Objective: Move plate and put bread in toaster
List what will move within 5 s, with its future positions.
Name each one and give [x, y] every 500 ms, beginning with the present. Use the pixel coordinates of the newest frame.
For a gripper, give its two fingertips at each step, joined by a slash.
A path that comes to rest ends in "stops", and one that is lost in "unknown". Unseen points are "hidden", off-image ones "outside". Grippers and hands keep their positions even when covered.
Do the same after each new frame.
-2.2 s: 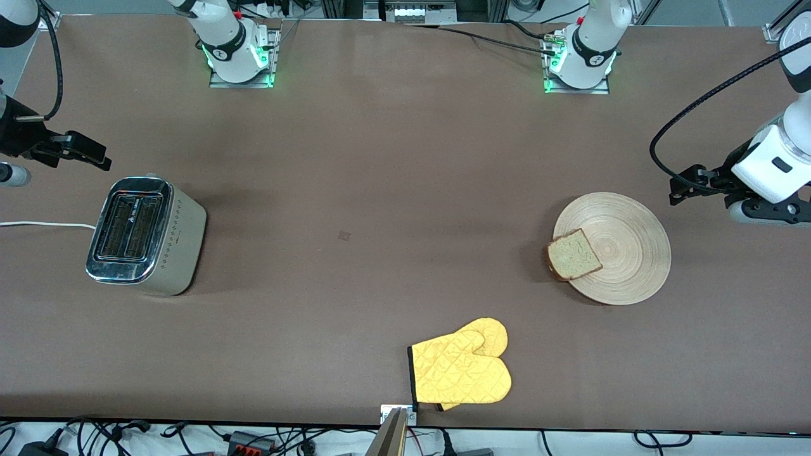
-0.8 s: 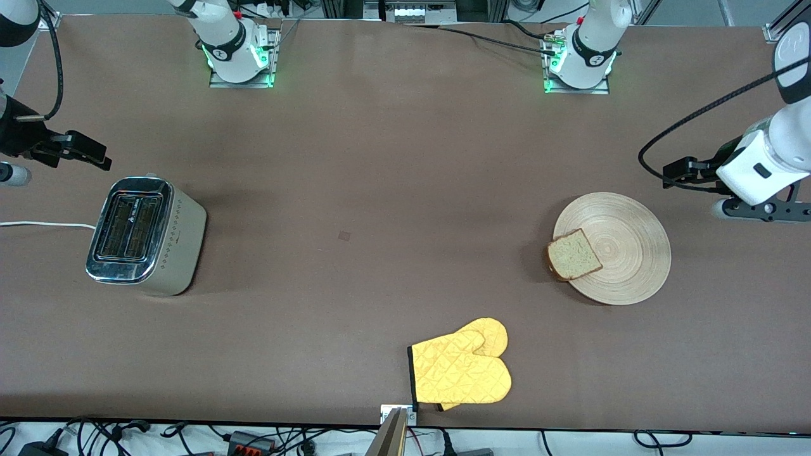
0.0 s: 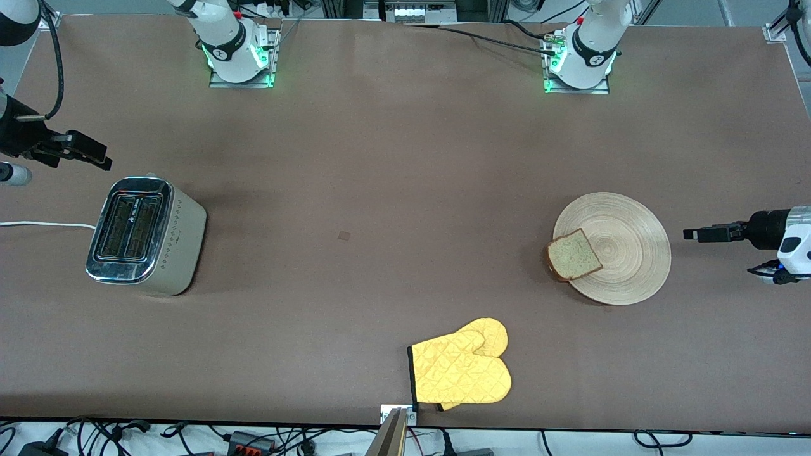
round wooden plate: [612, 248] [612, 248] [612, 248] [612, 247] [611, 245] [581, 247] [540, 249] [446, 257] [398, 247] stops
slice of bread: [574, 255] [574, 255] [574, 255] [572, 255] [565, 245] [534, 239] [495, 236] [400, 245] [355, 237] stops
robot's left gripper: [685, 234]/[711, 230] [675, 242]/[684, 244] [673, 241]/[677, 245] [654, 234]/[655, 239] [649, 235]/[650, 236] [642, 242]/[642, 243] [588, 248]/[588, 249] [480, 257]/[481, 258] [440, 243]/[441, 243] [449, 246]/[456, 252] [524, 240]/[542, 258]
robot's right gripper: [60, 163]/[107, 166] [60, 163]/[108, 166] [58, 164]/[106, 166] [58, 164]/[106, 166] [58, 165]/[106, 167] [60, 167]/[108, 170] [79, 171]/[126, 172] [118, 180]/[163, 178] [175, 194]/[218, 187] [207, 204]/[246, 196] [254, 218]/[286, 213]

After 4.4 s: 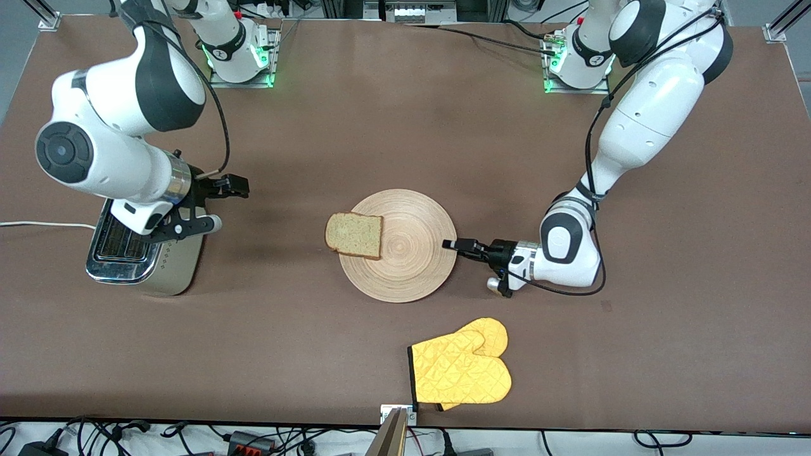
slice of bread: [355, 236] [355, 236] [355, 236] [355, 236] [355, 236] [356, 238] [339, 245] [265, 237] [190, 223] [136, 216] [121, 214]
robot's left gripper: [443, 244]/[449, 248] [509, 241]/[523, 258] [572, 239]/[599, 261] [590, 232]/[631, 244] [655, 197]/[709, 200] [652, 166]/[705, 167] [657, 165]/[709, 166] [658, 166]/[710, 166] stops
robot's right gripper: [202, 202]/[242, 194] [246, 214]/[279, 209] [279, 222]/[307, 220] [300, 228]/[326, 230] [316, 229]/[340, 231] [327, 229]/[338, 230] [326, 238]/[329, 238] [250, 235]/[253, 235] [126, 197]/[130, 197] [90, 202]/[94, 203] [96, 203]/[101, 203]

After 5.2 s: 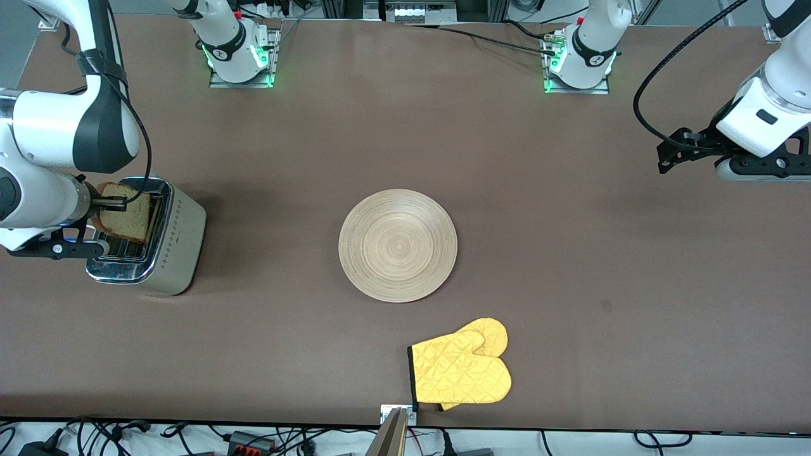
slice of bread: [123, 213] [127, 218] [126, 220] [126, 222] [127, 221] [129, 220] [137, 223] stops
robot's right gripper: [100, 203]/[104, 203] [110, 213]/[114, 213] [106, 214]/[111, 215] [104, 212]/[108, 212] [106, 207]/[110, 207] [112, 205]/[116, 206] [119, 211]/[130, 212] [73, 208]/[120, 213] [67, 208]/[112, 214] [64, 211]/[109, 217] [44, 212]/[92, 216]

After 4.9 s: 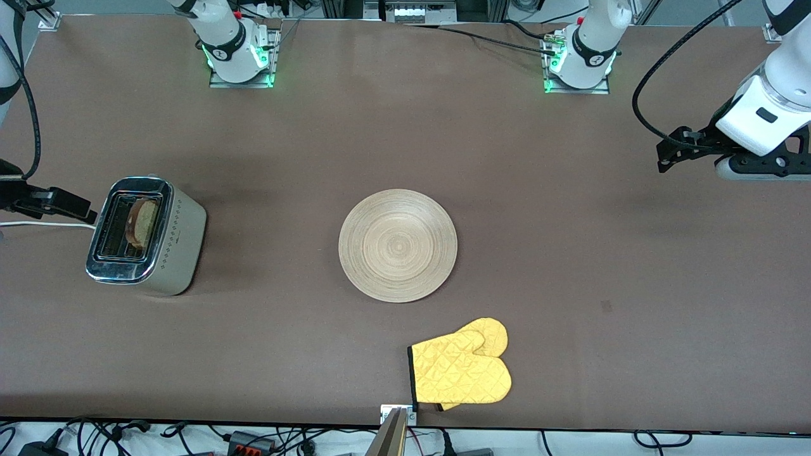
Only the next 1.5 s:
robot's right gripper: [45, 213]/[92, 218] [54, 185]/[101, 187] [61, 161]/[108, 164] [60, 165]/[107, 167]

